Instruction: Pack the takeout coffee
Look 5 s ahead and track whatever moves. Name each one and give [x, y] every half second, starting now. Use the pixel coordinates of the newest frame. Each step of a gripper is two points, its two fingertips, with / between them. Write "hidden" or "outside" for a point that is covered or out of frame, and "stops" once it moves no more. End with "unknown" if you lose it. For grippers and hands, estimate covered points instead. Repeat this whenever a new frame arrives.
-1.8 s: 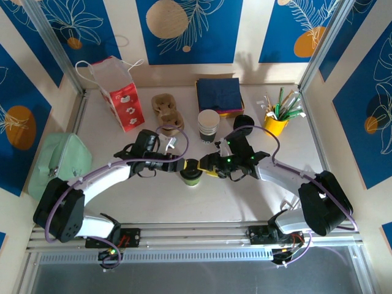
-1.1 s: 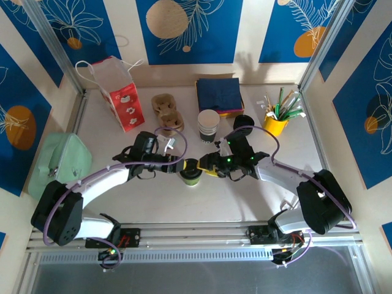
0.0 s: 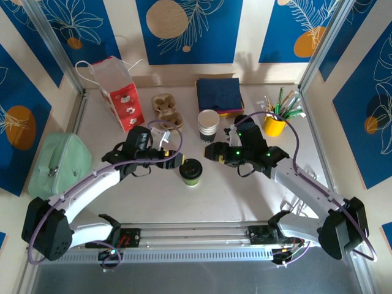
green cup with black lid: [191, 172] [191, 172] [191, 172] [191, 172] [191, 172] [191, 172] [197, 169] [204, 165] [227, 157] [255, 148] [269, 143]
robot's left gripper: [172, 155]/[184, 158] [162, 147]/[177, 151] [160, 150]/[176, 155] [135, 150]/[155, 151] [128, 153]/[149, 153] stops
robot's right gripper: [205, 154]/[217, 157] [221, 137]/[235, 140] [230, 131]/[244, 134] [193, 156]/[211, 151] [182, 170]/[201, 162] [184, 171]/[201, 163] [185, 172]/[200, 164] [188, 168]/[204, 161] [223, 153]/[239, 152] [251, 143]/[267, 146] [267, 137]/[282, 144]

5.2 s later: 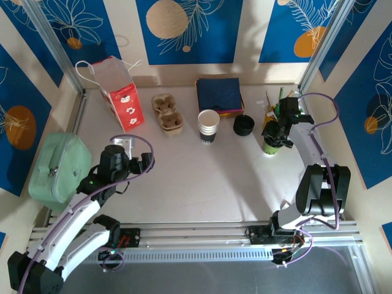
robot's left gripper: [130, 155]/[150, 154] [129, 155]/[149, 154] [131, 154]/[151, 154] [142, 145]/[158, 142] [152, 128]/[165, 123] [154, 124]/[162, 120] [158, 120]/[164, 117] [156, 120]/[164, 116] [158, 122]/[163, 119] [159, 121]/[161, 120] [160, 117]/[161, 116]
robot's right gripper: [269, 135]/[285, 142] [272, 132]/[289, 140] [274, 125]/[292, 133] [242, 121]/[257, 125] [222, 137]/[236, 136] [217, 141]/[233, 138] [215, 143]/[231, 139] stops

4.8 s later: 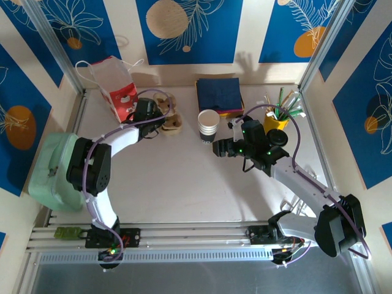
brown cardboard cup carrier: [167, 111] [171, 112] [174, 113] [177, 122] [181, 143] stops
robot's left gripper: [160, 119]/[161, 118] [161, 112]/[162, 112] [162, 108]/[162, 108] [166, 127]/[166, 127] [169, 143]/[169, 143] stops
robot's right gripper: [216, 145]/[231, 141] [215, 145]/[231, 141] [213, 144]/[228, 139] [197, 138]/[211, 128] [185, 143]/[199, 130] [184, 150]/[197, 137] [184, 151]/[195, 139] [183, 149]/[194, 138] [182, 149]/[192, 139] stops

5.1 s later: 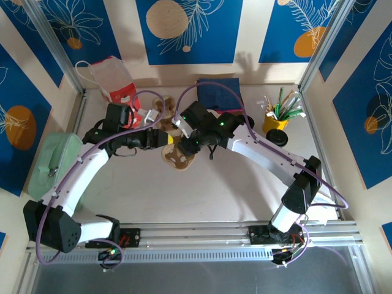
brown cardboard cup carrier: [183, 144] [189, 149] [194, 154] [194, 155] [194, 155] [195, 155] [197, 155] [200, 155] [207, 153] [215, 150] [224, 144]
red flowered paper bag: [117, 94] [117, 94] [117, 94] [117, 94] [117, 94] [118, 102] [119, 113] [124, 126] [138, 142] [153, 151] [169, 153]
robot's left gripper: [168, 141]/[172, 140] [117, 109]/[130, 102] [92, 94]/[104, 86] [89, 90]/[100, 83] [92, 89]/[100, 84] [98, 87]/[99, 87] [101, 95]/[101, 95] [102, 114]/[102, 114] [113, 131]/[114, 131] [134, 144]/[134, 144] [157, 142]/[157, 142]
robot's right gripper: [184, 147]/[191, 140] [188, 153]/[194, 146] [191, 154]/[197, 148] [191, 155]/[197, 149] [191, 155]/[197, 149] [192, 156]/[198, 150] [193, 157]/[199, 151] [196, 157]/[202, 150] [200, 156]/[206, 149] [215, 152]/[222, 144] [232, 146]/[241, 139]

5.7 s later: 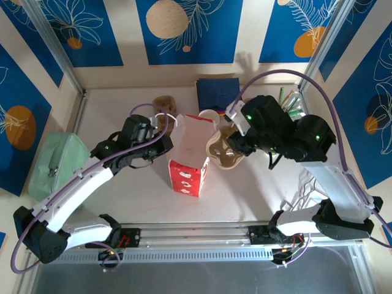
brown cardboard cup carrier: [236, 137] [215, 127] [197, 123] [194, 139] [191, 150] [190, 156] [190, 157] [191, 157] [192, 157] [193, 159] [192, 162]
robot's left gripper: [171, 145]/[172, 144] [161, 145]/[171, 142] [137, 141]/[152, 140] [130, 142]/[146, 141] [130, 143]/[146, 142] [130, 143]/[146, 142] [146, 147]/[160, 149] [164, 151]/[172, 153] [166, 149]/[168, 149] stops
robot's right gripper: [232, 138]/[241, 130] [210, 123]/[218, 114] [196, 128]/[202, 119] [194, 144]/[198, 134] [191, 153]/[195, 144] [191, 160]/[195, 151] [190, 162]/[193, 154] [191, 162]/[194, 153] [191, 162]/[195, 154] [193, 166]/[197, 158] [194, 169]/[199, 161]

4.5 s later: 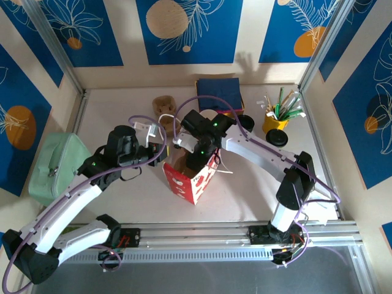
brown cardboard cup carrier: [193, 159] [192, 162] [191, 164] [191, 165] stops
robot's right gripper: [193, 166]/[197, 158] [194, 169]/[199, 161] [191, 170]/[196, 163] [190, 169]/[195, 162] [189, 167]/[195, 160] [189, 169]/[195, 162] [188, 172]/[194, 164] [187, 174]/[193, 166] [185, 176]/[194, 165] [184, 170]/[193, 159] [181, 162]/[191, 150]

